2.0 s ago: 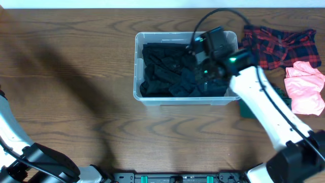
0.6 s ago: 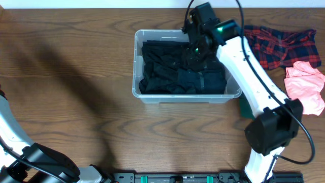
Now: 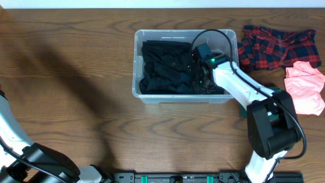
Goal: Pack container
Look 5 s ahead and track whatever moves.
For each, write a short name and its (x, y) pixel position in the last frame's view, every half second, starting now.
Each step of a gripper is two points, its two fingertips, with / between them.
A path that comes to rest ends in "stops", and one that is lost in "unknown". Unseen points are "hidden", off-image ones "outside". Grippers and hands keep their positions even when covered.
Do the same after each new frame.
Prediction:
robot's right gripper: (199, 90)/(199, 90) (205, 82)/(205, 82) (207, 68)/(207, 68) (203, 74)/(203, 74) (233, 41)/(233, 41) (284, 74)/(309, 80) (268, 98)/(294, 104) (263, 98)/(287, 101) (256, 101)/(279, 103) (256, 102)/(278, 104) (262, 93)/(285, 95)

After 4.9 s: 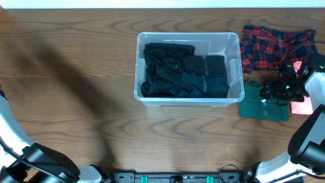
green folded garment: (263, 102) (263, 102) (263, 102) (263, 102) (263, 101) (263, 101) (263, 101) (263, 100) (256, 79) (244, 44) (228, 22)
robot's right gripper: (261, 94)/(284, 96) (265, 93)/(289, 95) (268, 94)/(292, 96) (264, 97)/(288, 100) (262, 96)/(285, 101) (262, 97)/(284, 104) (264, 98)/(283, 106) (270, 100)/(275, 102) (282, 96)/(283, 96) (277, 31)/(278, 31) (234, 17)/(236, 17)

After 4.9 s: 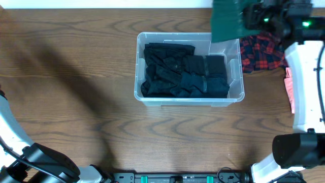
green folded garment: (234, 16) (207, 45) (207, 49) (209, 53) (210, 54) (211, 57) stops
robot's right gripper: (244, 13)/(245, 13) (216, 36)/(218, 36) (216, 44)/(217, 45) (219, 48)/(221, 48) (217, 48)/(225, 49) (215, 38)/(235, 36) (222, 32)/(222, 32) (225, 58)/(225, 58) (233, 58)/(233, 58) (233, 56)/(233, 56) (225, 51)/(225, 51)

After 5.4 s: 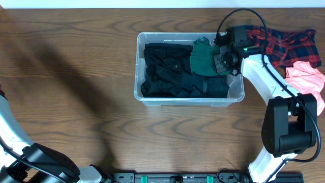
robot's right gripper: (220, 62)/(220, 62) (222, 40)/(222, 40) (207, 41)/(207, 41) (200, 58)/(200, 58) (229, 32)/(231, 31) (294, 58)/(300, 59) outside (321, 94)/outside (306, 94)/outside (299, 95)/(319, 103) (293, 98)/(309, 109)

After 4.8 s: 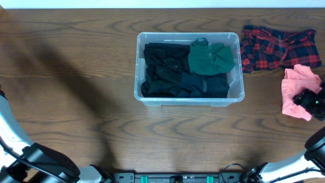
pink folded garment: (301, 92) (300, 93) (300, 93) (300, 93) (299, 93) (293, 75) (267, 35) (197, 20) (162, 40) (162, 44) (169, 49)
robot's right gripper: (294, 98)/(309, 109) (295, 98)/(312, 109) (302, 95)/(322, 105) (299, 97)/(313, 105) (299, 100)/(306, 103) (303, 91)/(303, 91) (270, 27)/(271, 27) (197, 17)/(197, 17) (163, 43)/(163, 43) (166, 46)/(166, 46) (178, 54)/(178, 54)

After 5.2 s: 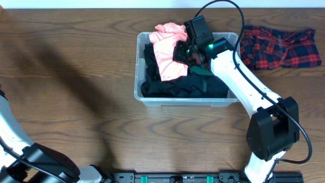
pink folded garment: (170, 51) (165, 53) (165, 54) (165, 56) (165, 56) (165, 59) (166, 61) (167, 63) (168, 62) stops
robot's right gripper: (176, 55)/(176, 55) (171, 57)/(171, 58) (170, 63)/(170, 63) (170, 55)/(171, 55) (168, 55)/(170, 56) (158, 50)/(179, 54) (164, 46)/(171, 43) (160, 69)/(165, 65) (166, 39)/(174, 34) (230, 11)/(256, 9) (274, 30)/(297, 43)

